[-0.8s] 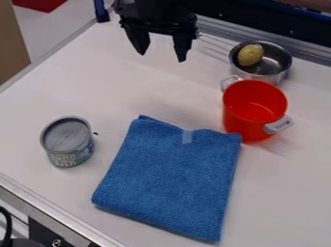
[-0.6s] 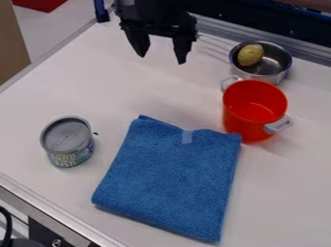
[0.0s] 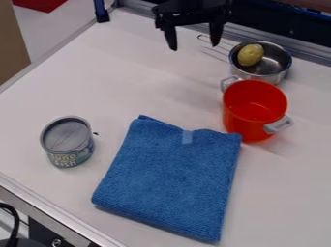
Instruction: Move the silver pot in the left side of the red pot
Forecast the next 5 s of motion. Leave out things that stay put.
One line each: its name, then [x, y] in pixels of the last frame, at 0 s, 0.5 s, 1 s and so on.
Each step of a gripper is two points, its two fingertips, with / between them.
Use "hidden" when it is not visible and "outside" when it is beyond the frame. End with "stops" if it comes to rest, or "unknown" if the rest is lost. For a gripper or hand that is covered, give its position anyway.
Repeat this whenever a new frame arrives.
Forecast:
silver pot with wire handle: [260, 62] [260, 62] [260, 62] [260, 62] [263, 63] [264, 59] [248, 36] [214, 35] [179, 50] [162, 70] [163, 78]
yellow potato: [250, 55] [250, 55] [250, 55] [251, 54] [257, 56] [259, 54] [249, 29] [222, 33] [191, 54] [177, 72] [178, 78]
black robot gripper: [174, 51]/[215, 46] [207, 60]/[245, 52] [220, 67]/[256, 59] [223, 74]/[253, 68] [230, 75]/[247, 70] [233, 69]/[240, 65] [215, 46]/[222, 42] [182, 45]/[189, 40] [148, 61]/[155, 56] [134, 84]/[142, 79] [138, 96]/[145, 90]

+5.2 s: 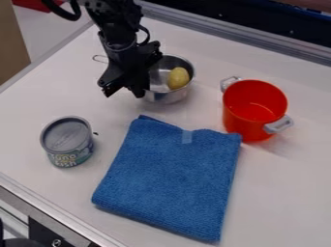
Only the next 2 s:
yellow potato: [178, 78] [162, 75] [147, 78] stops
black robot gripper: [139, 97]/[146, 91] [135, 93]/[145, 84] [129, 97]/[155, 77] [128, 70]/[162, 54] [167, 69]/[210, 68]

